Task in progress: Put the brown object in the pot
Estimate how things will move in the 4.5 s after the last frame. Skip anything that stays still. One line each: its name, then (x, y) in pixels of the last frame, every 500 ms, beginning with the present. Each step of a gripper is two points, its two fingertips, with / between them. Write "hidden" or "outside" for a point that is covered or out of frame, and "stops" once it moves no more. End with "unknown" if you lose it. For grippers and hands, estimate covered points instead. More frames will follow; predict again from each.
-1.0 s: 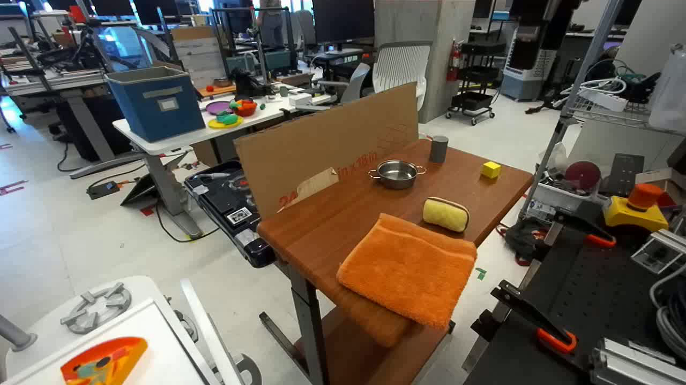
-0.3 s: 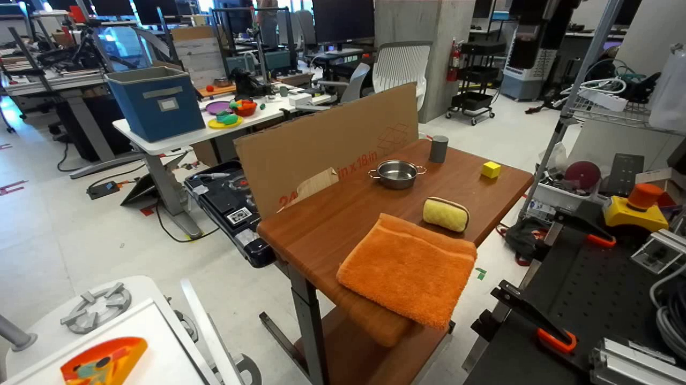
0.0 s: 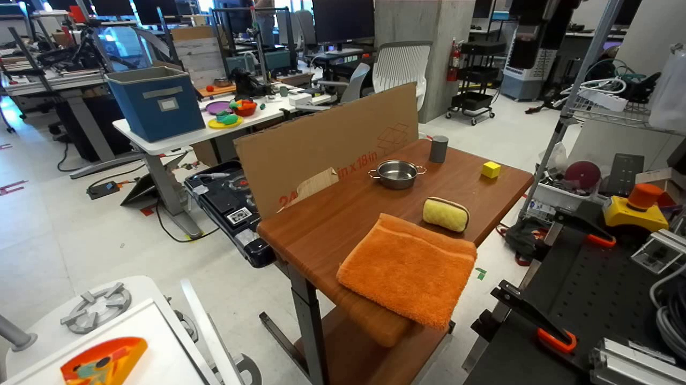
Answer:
yellow and brown sponge: (446, 215) (446, 215) (446, 215) (446, 215) (446, 214) (439, 202) (410, 161) (399, 144) (398, 153) (397, 165)
gripper: (549, 48)/(522, 66) (526, 80)/(497, 99) (492, 150)/(464, 169) (477, 183)/(452, 205) (464, 203)/(445, 222) (450, 207)/(444, 213) (415, 158)/(411, 161) (406, 149)/(401, 152) (404, 157)/(396, 163) (415, 151)/(394, 168)

